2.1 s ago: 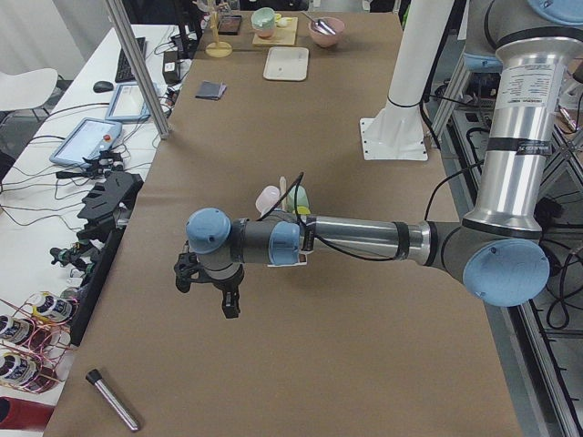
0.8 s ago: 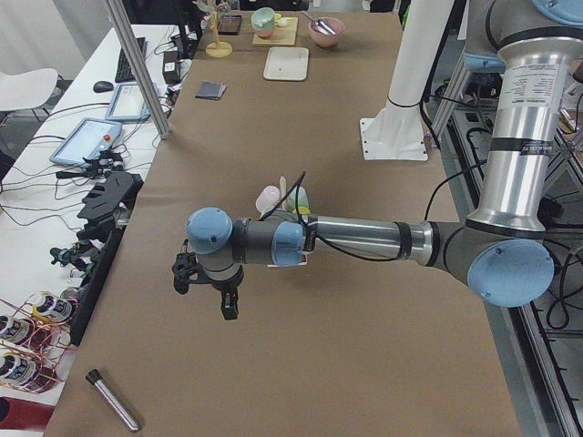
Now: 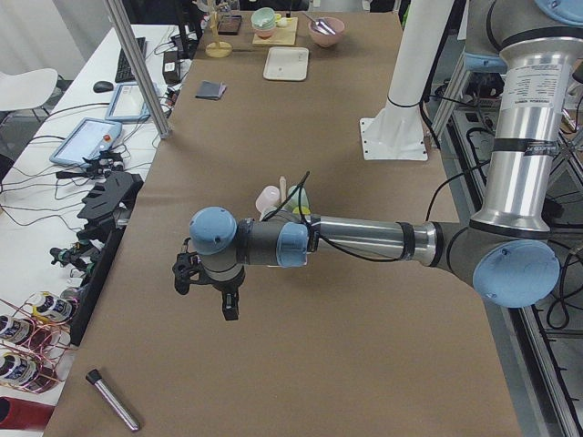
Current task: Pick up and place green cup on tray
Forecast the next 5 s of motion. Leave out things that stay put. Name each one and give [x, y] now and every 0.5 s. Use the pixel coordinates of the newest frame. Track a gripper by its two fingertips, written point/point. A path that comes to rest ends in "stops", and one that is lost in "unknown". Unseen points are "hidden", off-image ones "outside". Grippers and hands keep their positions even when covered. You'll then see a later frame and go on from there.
robot's left gripper: [235, 313]/[235, 279] [235, 281]/[236, 249] [261, 211]/[264, 184] [284, 170]/[295, 150] [288, 158]/[309, 153] [298, 158]/[321, 165] [307, 170]/[325, 189] [309, 180]/[322, 201] [309, 189]/[319, 209] [303, 187]/[311, 207] [297, 188]/[304, 207]
robot's right gripper: [291, 17]/[292, 10] [288, 30]/[290, 22] [287, 36]/[288, 28] [289, 39]/[290, 31] [290, 43]/[291, 35] [296, 43]/[297, 37] [299, 47]/[300, 41] [301, 50]/[302, 45] stops

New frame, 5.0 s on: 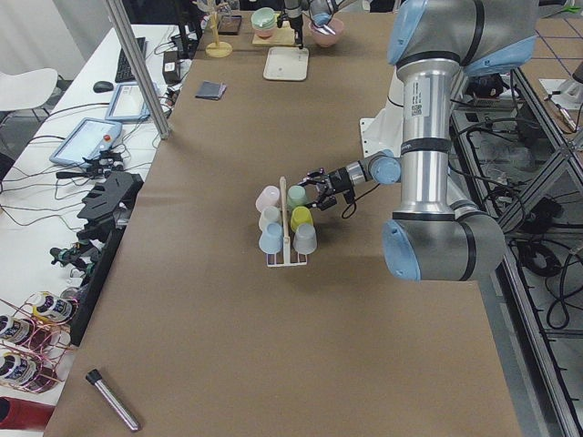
green cup: [297, 198] [297, 198] [297, 197] [295, 194] [294, 191] [293, 187] [291, 182] [287, 170] [281, 152] [271, 138] [254, 127]
cream tray: [286, 64] [286, 64] [286, 64] [285, 65] [284, 66] [281, 64] [278, 59] [273, 66] [268, 81] [267, 99] [274, 125]
robot's left gripper: [297, 188]/[304, 207] [293, 191]/[300, 210] [293, 191]/[299, 210] [291, 191]/[297, 208] [288, 189]/[293, 204] [286, 186]/[291, 200] [286, 182]/[290, 196] [283, 168]/[287, 183] [276, 145]/[280, 163] [268, 128]/[273, 148] [240, 111]/[248, 128]
robot's right gripper: [304, 49]/[304, 47] [304, 49]/[304, 47] [304, 49]/[305, 47] [304, 48]/[305, 48] [304, 50]/[304, 49] [302, 47]/[302, 47] [298, 40]/[298, 40] [293, 38]/[293, 37] [285, 50]/[285, 50] [287, 75]/[287, 75] [294, 99]/[294, 99]

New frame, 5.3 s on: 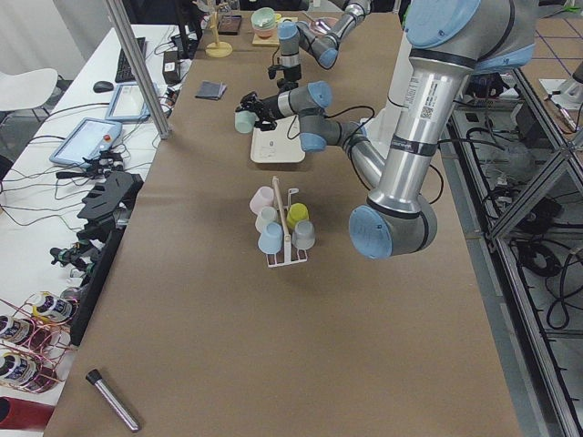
green cup: [244, 121] [257, 110] [270, 99] [275, 98] [276, 103] [272, 117] [270, 123] [267, 129] stops
robot's left gripper: [237, 111]/[247, 126] [252, 106]/[265, 113] [261, 95]/[276, 99] [273, 87]/[288, 85] [272, 103]/[286, 98] [269, 116]/[282, 110] [266, 125]/[279, 118] [264, 128]/[277, 121] stops
robot's right gripper: [298, 108]/[298, 107] [298, 120]/[298, 119] [291, 117]/[292, 113] [279, 98]/[282, 92] [273, 76]/[275, 71] [279, 51]/[279, 47] [284, 37]/[284, 31] [293, 24]/[294, 16] [298, 15]/[300, 7] stops

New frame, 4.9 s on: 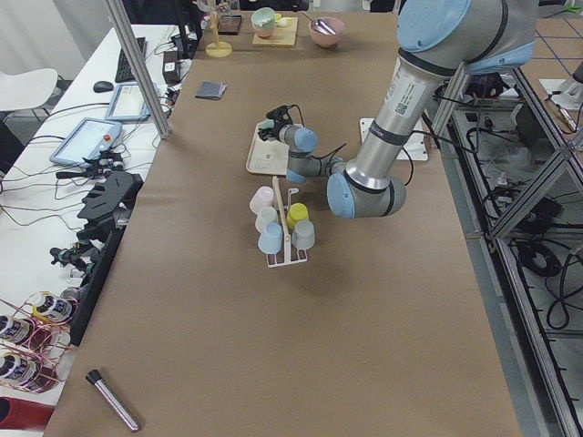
robot's left gripper: [263, 130]/[275, 124] [265, 131]/[277, 125] [264, 131]/[278, 124] [264, 131]/[279, 124] [264, 132]/[278, 125] [264, 133]/[278, 126] [263, 133]/[280, 125] [263, 120]/[281, 112] [246, 89]/[264, 81] [194, 96]/[212, 90] [174, 183]/[187, 164]

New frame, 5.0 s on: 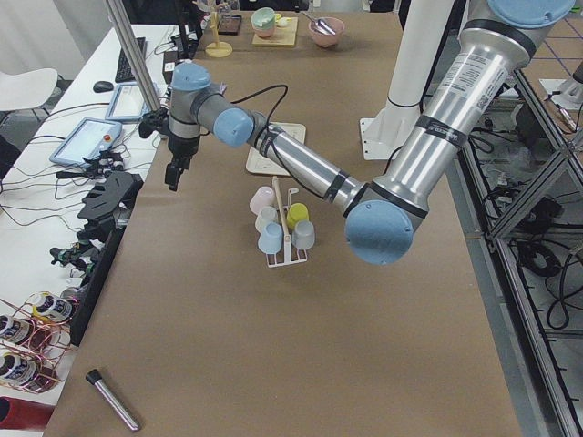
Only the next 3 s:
robot's left gripper: [174, 181]/[187, 163] [189, 273]/[190, 243] [227, 320]/[226, 286] [264, 319]/[261, 286] [268, 324]/[265, 291] stops

